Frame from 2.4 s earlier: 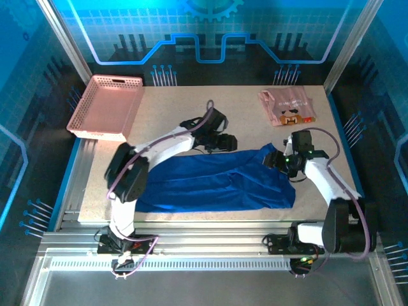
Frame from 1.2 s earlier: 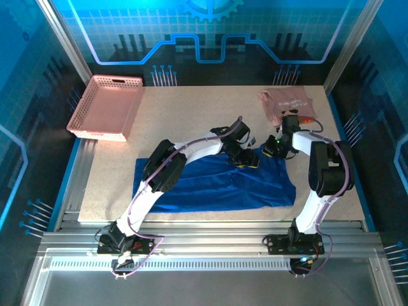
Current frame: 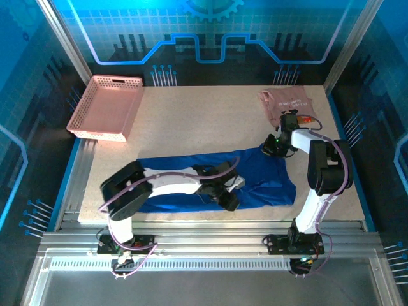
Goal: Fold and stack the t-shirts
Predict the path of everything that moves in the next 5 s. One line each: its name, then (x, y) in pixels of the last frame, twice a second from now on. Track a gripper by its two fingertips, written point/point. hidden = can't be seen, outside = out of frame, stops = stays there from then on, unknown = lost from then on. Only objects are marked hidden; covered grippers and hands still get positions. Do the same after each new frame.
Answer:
blue printed t-shirt: (215, 180) (215, 180) (215, 180) (215, 180) (214, 179) (205, 165) (200, 158) (200, 161) (200, 161) (201, 159) (206, 155)
robot's left gripper: (230, 204)/(235, 207) (216, 175)/(224, 177) (153, 178)/(169, 167) (138, 194)/(153, 180) (156, 178)/(165, 171) (156, 176)/(163, 169) (158, 176)/(164, 168) (174, 194)/(183, 184) (183, 154)/(189, 149) (173, 163)/(178, 159) (184, 167)/(190, 162)
robot's right gripper: (264, 151)/(265, 152) (260, 148)/(267, 151) (271, 179)/(285, 187) (279, 182)/(294, 192) (271, 184)/(281, 192) (248, 141)/(257, 148) (227, 108)/(236, 117) (239, 97)/(252, 106) (238, 122)/(245, 126) (234, 126)/(239, 130) (227, 103)/(233, 110)

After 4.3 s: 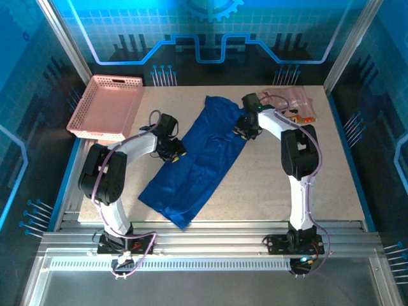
blue printed t-shirt: (200, 161) (204, 157) (208, 153) (212, 150) (212, 150) (212, 150) (212, 150) (213, 150) (217, 150) (217, 138) (217, 132)
robot's left gripper: (178, 158)/(183, 154) (180, 165)/(185, 161) (184, 165)/(194, 155) (178, 191)/(189, 181) (176, 208)/(186, 199) (178, 211)/(186, 203) (179, 211)/(184, 207) (184, 202)/(184, 202) (189, 203)/(189, 203) (194, 157)/(194, 157) (192, 139)/(193, 139)
robot's right gripper: (236, 132)/(242, 136) (230, 112)/(235, 117) (226, 104)/(235, 112) (234, 144)/(245, 151) (241, 205)/(250, 212) (233, 207)/(242, 212) (229, 204)/(236, 208) (240, 209)/(240, 209) (245, 210)/(245, 210) (239, 154)/(239, 155) (237, 135)/(237, 135)

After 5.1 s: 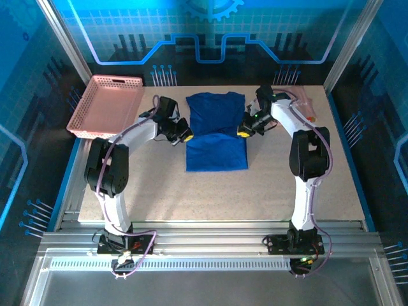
blue printed t-shirt: (217, 132) (217, 130) (217, 130) (217, 130) (217, 130) (217, 130) (217, 136) (218, 158) (219, 156) (219, 153) (218, 149)
robot's left gripper: (191, 137)/(191, 137) (195, 134)/(197, 132) (185, 117)/(194, 106) (183, 173)/(190, 161) (189, 172)/(195, 161) (194, 164)/(197, 160) (188, 161)/(188, 160) (185, 184)/(185, 184) (186, 167)/(186, 167) (191, 140)/(191, 140) (191, 132)/(191, 132)
robot's right gripper: (238, 134)/(239, 134) (237, 131)/(239, 133) (244, 124)/(253, 131) (241, 163)/(250, 170) (240, 163)/(248, 171) (242, 160)/(244, 162) (246, 164)/(246, 165) (248, 195)/(248, 196) (250, 169)/(251, 169) (253, 145)/(253, 146) (248, 135)/(248, 135)

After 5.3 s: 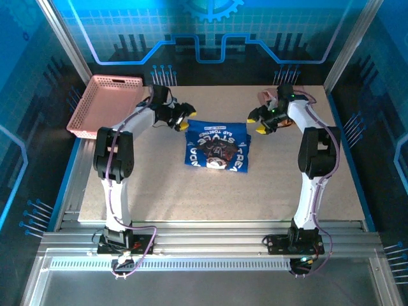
blue printed t-shirt: (217, 146) (217, 146) (217, 146) (217, 146) (217, 145) (222, 135) (236, 123) (255, 113) (271, 106) (274, 106) (277, 107)
robot's left gripper: (188, 124)/(195, 115) (173, 109)/(186, 97) (168, 148)/(183, 140) (159, 151)/(176, 144) (155, 151)/(172, 144) (150, 154)/(167, 147) (150, 162)/(166, 154) (150, 164)/(167, 155) (150, 164)/(167, 156) (151, 165)/(167, 156) (151, 168)/(167, 159)
robot's right gripper: (248, 122)/(255, 129) (251, 151)/(265, 161) (237, 155)/(253, 161) (230, 146)/(244, 150) (232, 150)/(244, 152) (236, 132)/(237, 132) (247, 113)/(248, 112) (258, 99)/(259, 99) (276, 92)/(277, 92) (284, 88)/(285, 88) (282, 87)/(292, 84)

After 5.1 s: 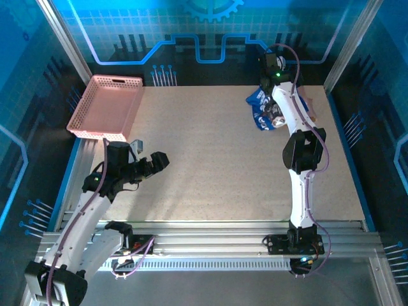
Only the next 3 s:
robot's left gripper: (151, 169)/(167, 160) (151, 173)/(167, 164) (150, 164)/(167, 156) (132, 157)/(154, 153) (131, 154)/(152, 152) (137, 142)/(157, 142) (132, 143)/(152, 140)
robot's right gripper: (282, 87)/(298, 81) (288, 88)/(309, 81) (272, 133)/(299, 131) (277, 168)/(302, 170) (280, 153)/(303, 156) (271, 138)/(294, 139) (270, 140)/(292, 140)

